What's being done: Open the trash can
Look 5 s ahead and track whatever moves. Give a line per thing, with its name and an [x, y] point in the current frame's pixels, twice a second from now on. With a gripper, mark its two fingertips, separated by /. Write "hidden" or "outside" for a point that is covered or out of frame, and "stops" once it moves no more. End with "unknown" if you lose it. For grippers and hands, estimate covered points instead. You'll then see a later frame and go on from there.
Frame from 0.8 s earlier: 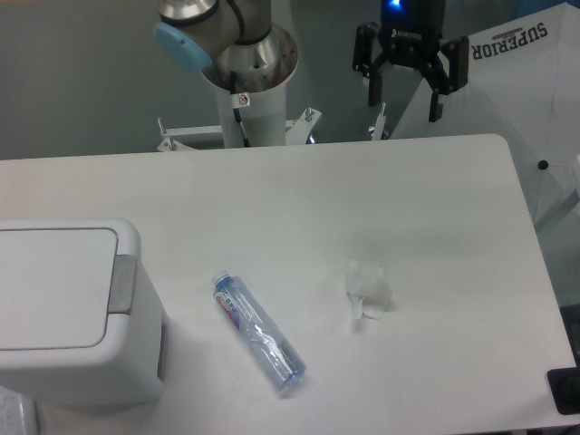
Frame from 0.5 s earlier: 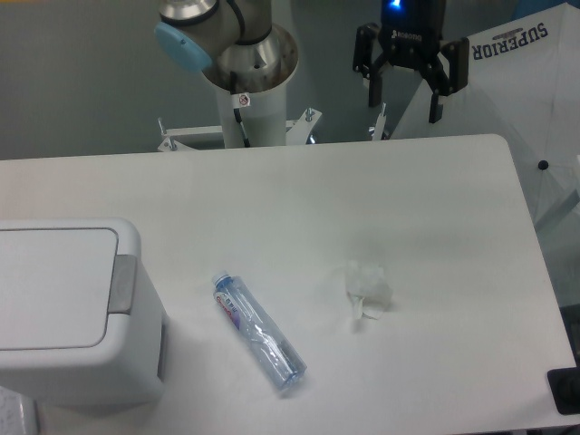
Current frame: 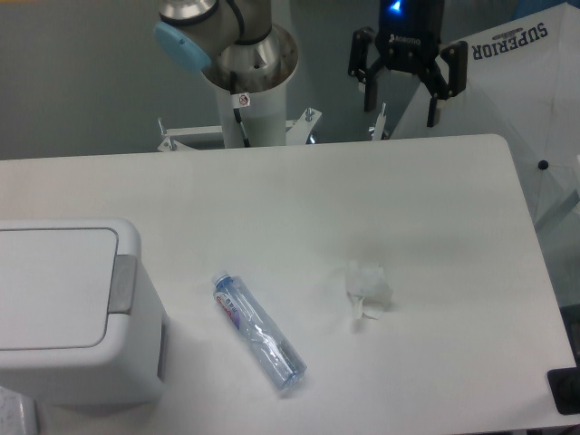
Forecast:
gripper: [436, 121]/[376, 109] [414, 139]/[348, 128] [378, 170]/[304, 164] [331, 224]/[257, 218] [290, 243]/[216, 236] [245, 262]/[170, 253] [226, 275]/[152, 268] [215, 283]/[141, 278] [206, 290]/[133, 286] [201, 294]/[128, 291] [202, 296]/[130, 294]

